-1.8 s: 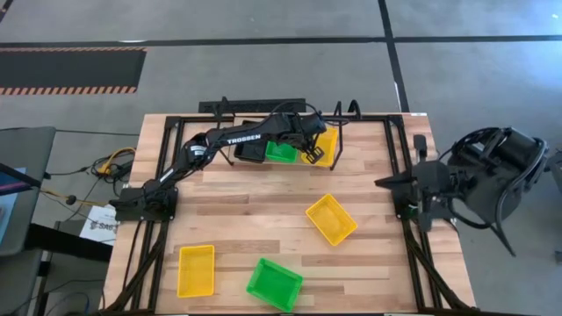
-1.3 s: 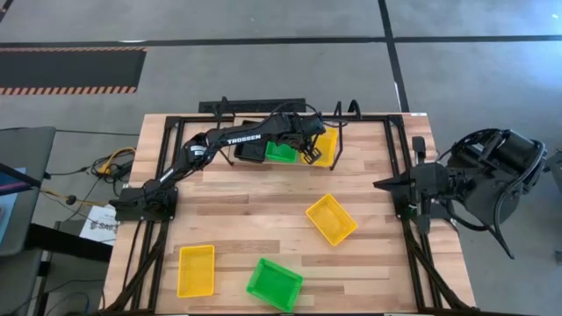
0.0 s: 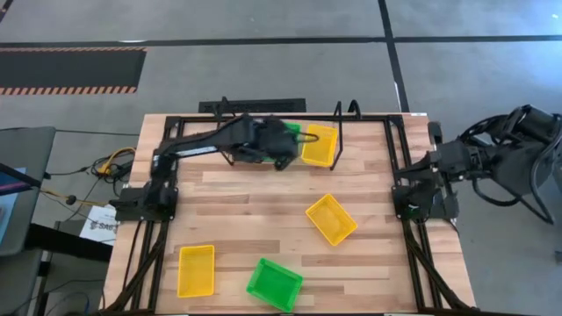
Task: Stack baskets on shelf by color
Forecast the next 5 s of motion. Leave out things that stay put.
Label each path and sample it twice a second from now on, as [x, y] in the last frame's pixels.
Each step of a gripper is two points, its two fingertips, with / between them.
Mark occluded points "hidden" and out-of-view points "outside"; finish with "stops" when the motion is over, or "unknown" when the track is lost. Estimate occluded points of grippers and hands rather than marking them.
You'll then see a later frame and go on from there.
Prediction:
yellow basket: [331, 219] [331, 219] [331, 219] [331, 219] [331, 219] [331, 219] [331, 220] [313, 200] [308, 177] [320, 162] [333, 148]
robot's left gripper: [270, 137]/[270, 137] [235, 146]/[235, 146] [210, 181]/[210, 181] [230, 180]/[230, 180] [240, 182]/[240, 182] [241, 183]/[241, 183] [241, 183]/[241, 183] [242, 181]/[242, 181] [242, 181]/[242, 181] [242, 181]/[242, 181] [246, 173]/[246, 173]
robot's right gripper: [395, 175]/[395, 175] [403, 167]/[403, 167] [377, 195]/[377, 195] [354, 206]/[358, 203] [338, 205]/[345, 198] [340, 214]/[347, 207] [337, 211]/[340, 209] [317, 199]/[317, 199] [315, 134]/[316, 134] [356, 129]/[357, 129] [351, 139]/[351, 139]

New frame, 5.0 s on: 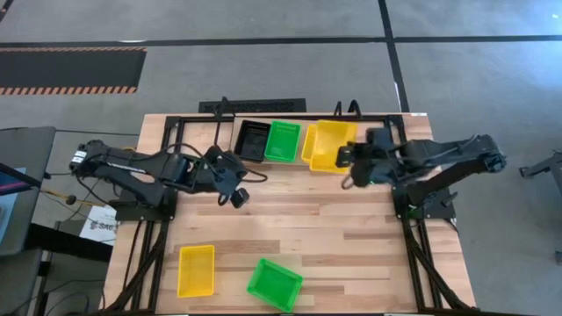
yellow basket: [334, 147] [306, 133] [308, 145] [314, 141] [320, 135] [318, 137] [315, 141] [313, 144] [312, 145] [312, 148] [312, 153]
robot's right gripper: [348, 140]/[349, 140] [311, 130]/[311, 130] [322, 143]/[322, 143] [331, 139]/[332, 139] [332, 130]/[332, 130] [333, 135]/[333, 135] [329, 139]/[329, 139] [329, 141]/[329, 141] [329, 142]/[329, 142] [328, 147]/[328, 147] [326, 147]/[329, 147]

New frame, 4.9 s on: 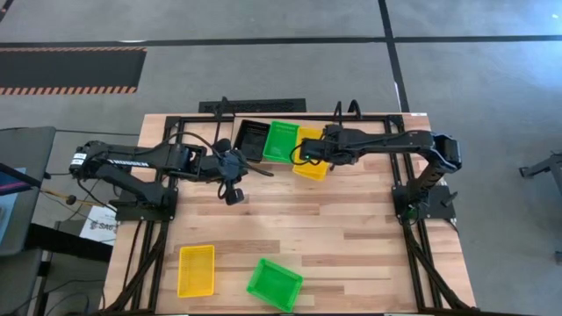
robot's right gripper: [327, 148]/[328, 148] [326, 144]/[331, 144] [325, 127]/[331, 128] [316, 120]/[322, 119] [313, 135]/[319, 134] [318, 135]/[329, 133] [316, 143]/[327, 140] [318, 141]/[327, 139] [317, 141]/[326, 139] [321, 139]/[323, 139] [324, 136]/[324, 136]

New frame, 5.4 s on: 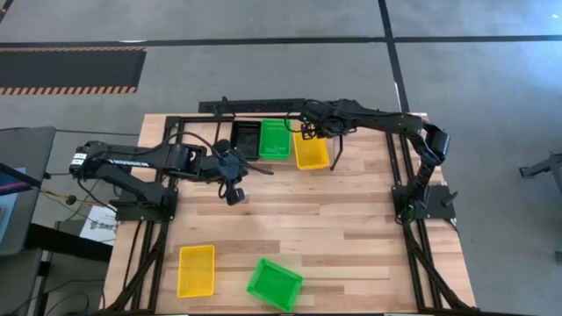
yellow basket: [196, 271] [196, 271] [196, 271] [196, 271] [196, 271] [196, 271] [196, 271] [196, 271] [201, 275] [203, 276] [218, 265]
robot's left gripper: [247, 173]/[247, 173] [238, 171]/[238, 171] [203, 188]/[203, 188] [180, 228]/[180, 228] [185, 252]/[185, 252] [178, 266]/[178, 266] [182, 263]/[183, 263] [176, 261]/[184, 262] [183, 265]/[191, 266] [188, 266]/[196, 266] [202, 260]/[203, 260]
robot's right gripper: [323, 132]/[328, 131] [308, 119]/[312, 118] [319, 143]/[321, 140] [325, 155]/[327, 152] [308, 156]/[310, 152] [303, 161]/[304, 157] [307, 155]/[308, 151] [310, 151]/[311, 147] [312, 152]/[312, 148] [312, 154]/[313, 149] [312, 159]/[313, 155]

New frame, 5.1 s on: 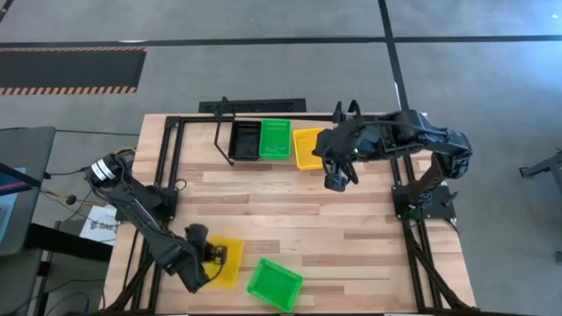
yellow basket: [221, 262] [251, 218] [275, 185] [290, 170] [306, 154] [309, 142] [312, 139] [313, 143] [310, 145] stops
robot's left gripper: [212, 251]/[212, 251] [237, 197]/[237, 197] [270, 165]/[270, 165] [296, 158]/[296, 158] [309, 133]/[309, 133] [296, 131]/[296, 131] [299, 129]/[299, 129] [300, 133]/[300, 133] [297, 137]/[297, 137] stops
robot's right gripper: [313, 156]/[313, 155] [332, 150]/[332, 150] [328, 177]/[328, 177] [378, 135]/[378, 135] [386, 128]/[386, 128] [384, 136]/[384, 136] stops

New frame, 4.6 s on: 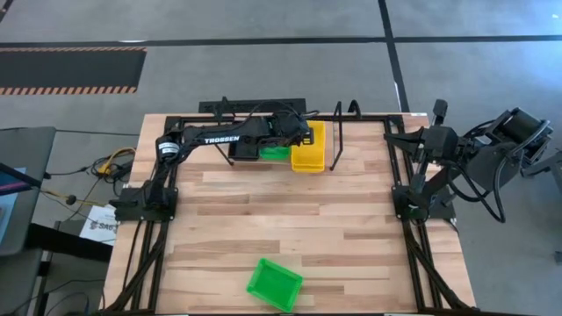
robot's left gripper: [295, 134]/[295, 134] [296, 136]/[297, 136] [304, 135]/[310, 136] [279, 137]/[285, 140] [260, 170]/[260, 170] [246, 184]/[246, 184] [242, 196]/[242, 196] [239, 205]/[239, 205] stops
robot's right gripper: [384, 136]/[384, 136] [384, 136]/[384, 135] [384, 135]/[384, 135] [384, 135]/[384, 135] [375, 125]/[375, 125] [317, 172]/[317, 172] [313, 158]/[313, 158] [311, 144]/[311, 144] [314, 130]/[314, 130] [316, 139]/[316, 139] [319, 130]/[319, 130]

